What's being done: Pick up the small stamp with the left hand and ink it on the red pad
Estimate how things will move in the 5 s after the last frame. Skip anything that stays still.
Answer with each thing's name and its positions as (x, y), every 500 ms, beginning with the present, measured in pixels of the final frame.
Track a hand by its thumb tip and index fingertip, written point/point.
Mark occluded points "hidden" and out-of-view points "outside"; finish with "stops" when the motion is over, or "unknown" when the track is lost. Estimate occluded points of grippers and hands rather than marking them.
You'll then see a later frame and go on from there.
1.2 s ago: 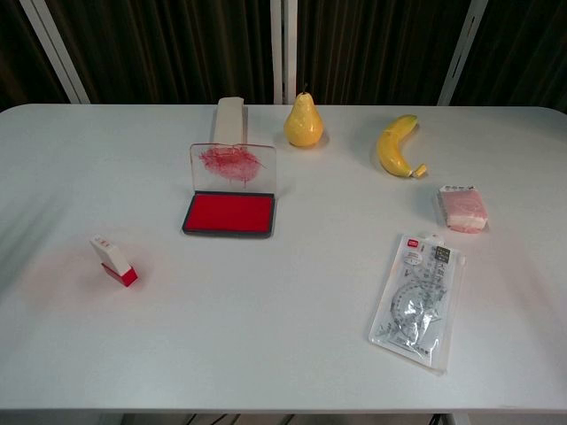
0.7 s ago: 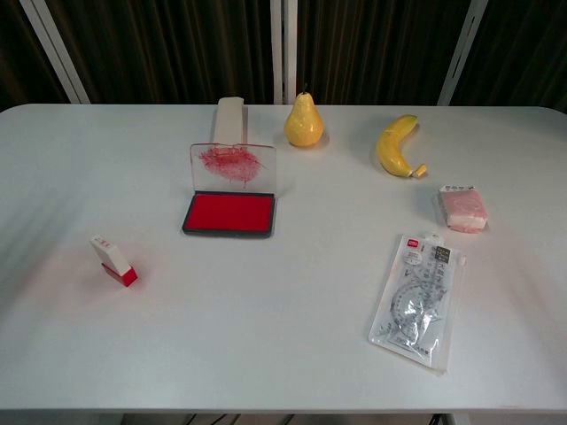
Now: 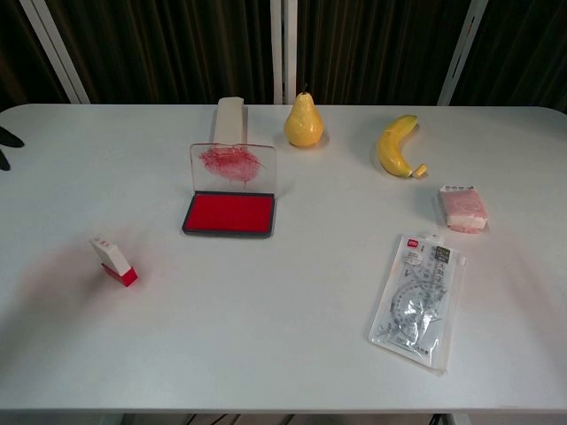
small white and red stamp: (114, 260) (114, 260) (114, 260) (114, 261) (111, 262) (122, 250) (180, 218) (241, 197) (242, 198) (223, 193) (166, 187)
left robot hand: (0, 252)/(23, 144) (75, 291)/(142, 209) (98, 288)/(146, 233) (101, 281)/(124, 251) (110, 274)/(120, 255) (127, 259)/(130, 241) (186, 227)/(189, 207) (247, 205)/(250, 185) (248, 205)/(250, 185) (229, 200)/(231, 179) (172, 192)/(175, 172)

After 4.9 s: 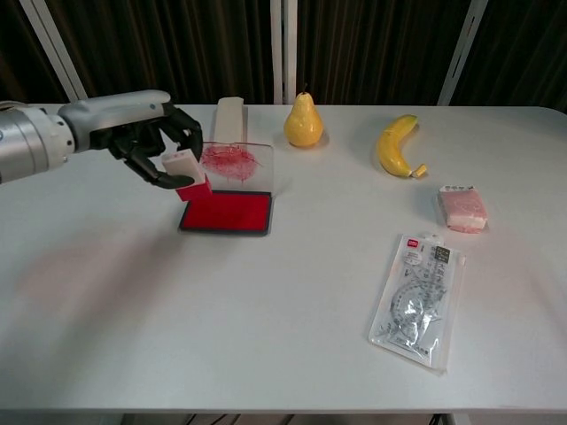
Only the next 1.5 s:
small white and red stamp: (187, 175) (82, 232) (83, 240) (85, 240)
left robot hand: (193, 181)/(196, 160) (89, 236)/(90, 218) (90, 244)/(96, 231) (89, 242)/(107, 224)

